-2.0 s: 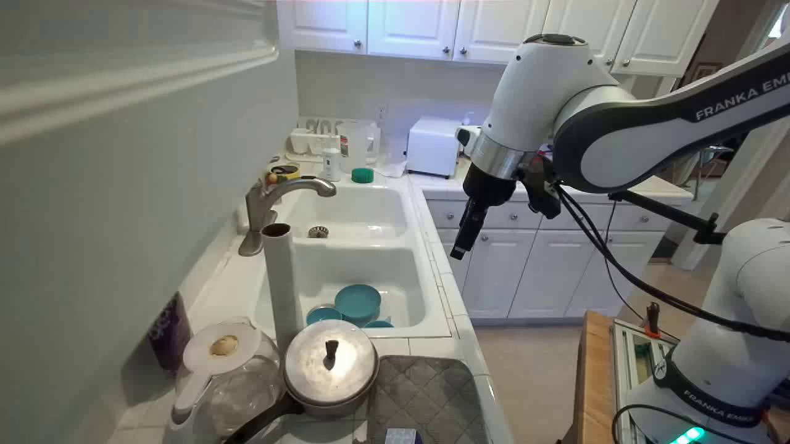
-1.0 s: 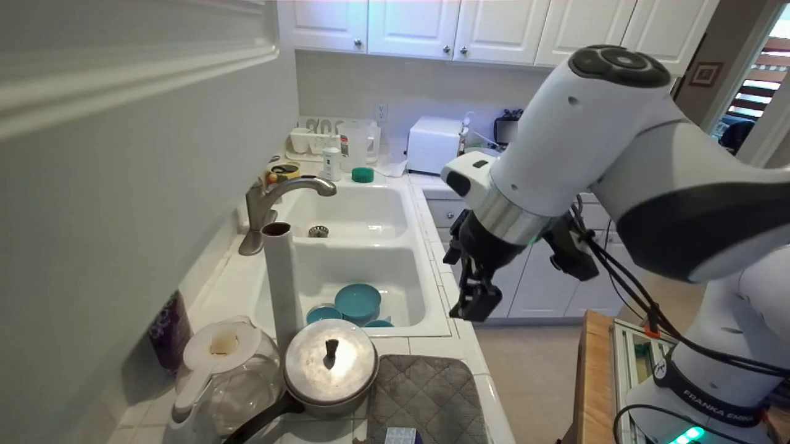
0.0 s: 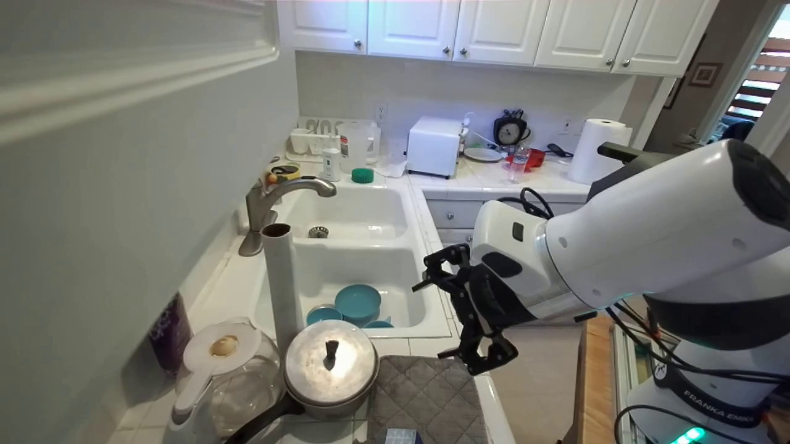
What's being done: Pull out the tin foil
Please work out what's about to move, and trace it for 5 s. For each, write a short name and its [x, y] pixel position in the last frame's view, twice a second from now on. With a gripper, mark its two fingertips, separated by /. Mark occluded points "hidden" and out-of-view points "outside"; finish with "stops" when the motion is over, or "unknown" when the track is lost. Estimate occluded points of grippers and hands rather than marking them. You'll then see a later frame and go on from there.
gripper: [417, 292]/[441, 353] [430, 354]/[468, 421] outside outside outside outside outside outside outside outside outside

